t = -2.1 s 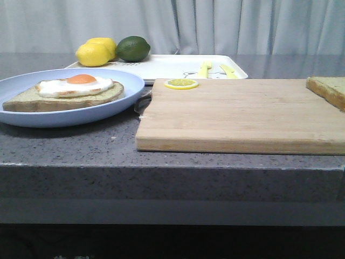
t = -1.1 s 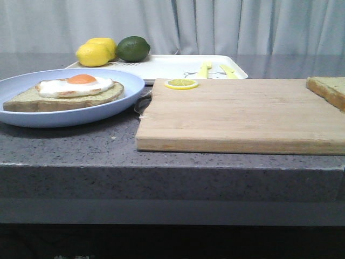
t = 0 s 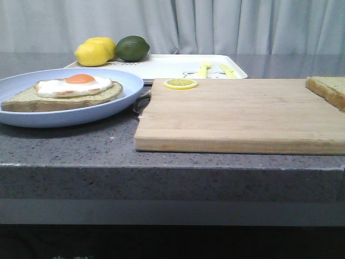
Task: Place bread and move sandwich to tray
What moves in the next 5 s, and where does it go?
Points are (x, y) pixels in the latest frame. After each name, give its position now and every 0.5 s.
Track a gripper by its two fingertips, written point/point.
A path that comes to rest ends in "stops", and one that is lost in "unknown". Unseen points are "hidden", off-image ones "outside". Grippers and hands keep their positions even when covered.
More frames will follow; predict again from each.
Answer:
plain bread slice: (332, 91) (332, 91) (332, 91) (332, 91) (332, 91) (332, 91) (331, 91) (331, 91) (313, 84) (245, 43) (177, 3)

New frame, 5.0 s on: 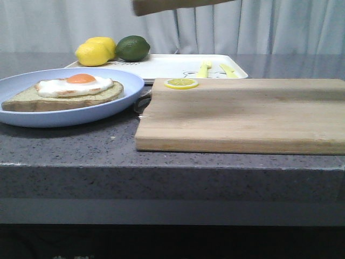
plain bread slice: (178, 3) (74, 20) (59, 61) (56, 73) (58, 76) stops
robot's left gripper: outside outside outside outside outside outside outside outside outside outside outside/(27, 111)
robot's right gripper: outside outside (120, 47)/(123, 53) (116, 44)/(124, 58) (146, 37)/(155, 53) outside outside outside outside outside outside

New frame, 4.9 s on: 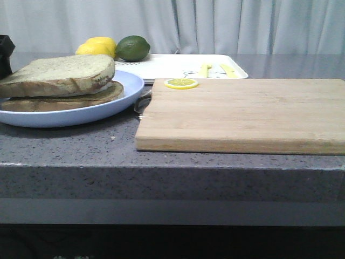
plain bread slice: (58, 76) (59, 76) (57, 65) (77, 22) (117, 24) (140, 38) (148, 47) (149, 50) stops
light blue plate: (65, 98) (65, 98) (63, 92) (81, 44) (120, 40) (143, 52) (151, 61) (152, 64) stops
toasted bread slice: (64, 97) (64, 97) (60, 89) (81, 42) (120, 43) (144, 56) (153, 62) stops
fried egg: (75, 86) (75, 86) (72, 80) (93, 35) (128, 37) (150, 50) (158, 57) stops
robot's left gripper: outside/(24, 108) (17, 112)/(25, 112) (16, 78)/(18, 78) (36, 24)/(38, 23) (96, 34)/(97, 34) (126, 55)/(127, 54) (126, 60)/(127, 60) (115, 59)/(124, 54) (109, 30)/(110, 30) outside outside

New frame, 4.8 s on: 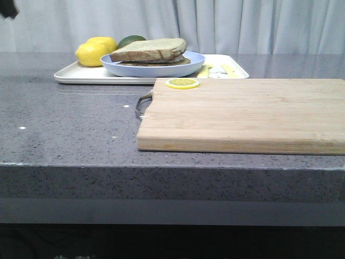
robot's left gripper: (27, 22)/(27, 22) outside outside outside outside outside outside outside outside stops

